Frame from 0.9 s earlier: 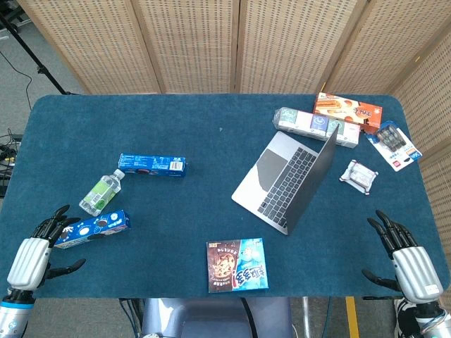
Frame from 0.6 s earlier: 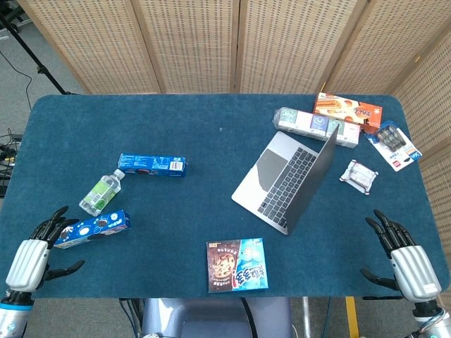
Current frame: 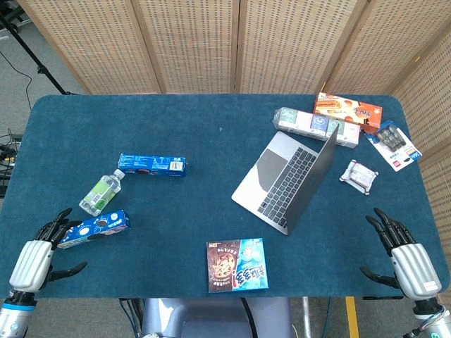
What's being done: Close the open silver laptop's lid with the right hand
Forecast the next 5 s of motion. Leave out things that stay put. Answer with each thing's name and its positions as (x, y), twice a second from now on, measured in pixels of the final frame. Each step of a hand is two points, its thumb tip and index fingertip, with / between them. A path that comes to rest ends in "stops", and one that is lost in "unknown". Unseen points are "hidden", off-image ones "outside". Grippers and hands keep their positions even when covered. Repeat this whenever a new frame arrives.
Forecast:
left hand: (87, 263)/(82, 222) (93, 273)/(92, 232) (93, 273)/(92, 232) (94, 273)/(93, 233) (94, 274)/(95, 233) (94, 275)/(102, 235) (94, 278)/(102, 236) (94, 282)/(97, 241) (96, 285)/(100, 245) (96, 288)/(101, 247) (97, 290)/(104, 250)
right hand: (360, 268)/(366, 216) (346, 261)/(347, 208) (318, 247)/(313, 195) (309, 242)/(301, 191) (304, 244)/(293, 193) (296, 246)/(283, 196) (285, 249)/(269, 202) (277, 250)/(260, 208) (272, 250)/(249, 204) (262, 248)/(242, 204) (255, 245)/(236, 202)

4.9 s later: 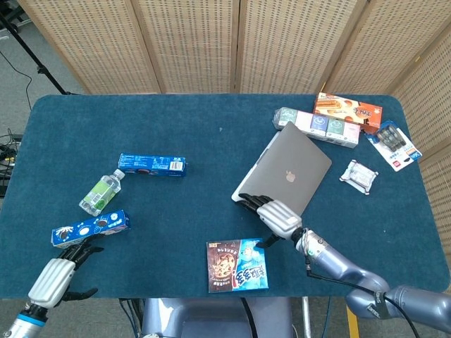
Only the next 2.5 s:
right hand: (256, 245)/(237, 202) (252, 244)/(231, 202) (247, 240)/(223, 200) (246, 238)/(220, 199) (246, 237)/(221, 200) (249, 227)/(225, 185)

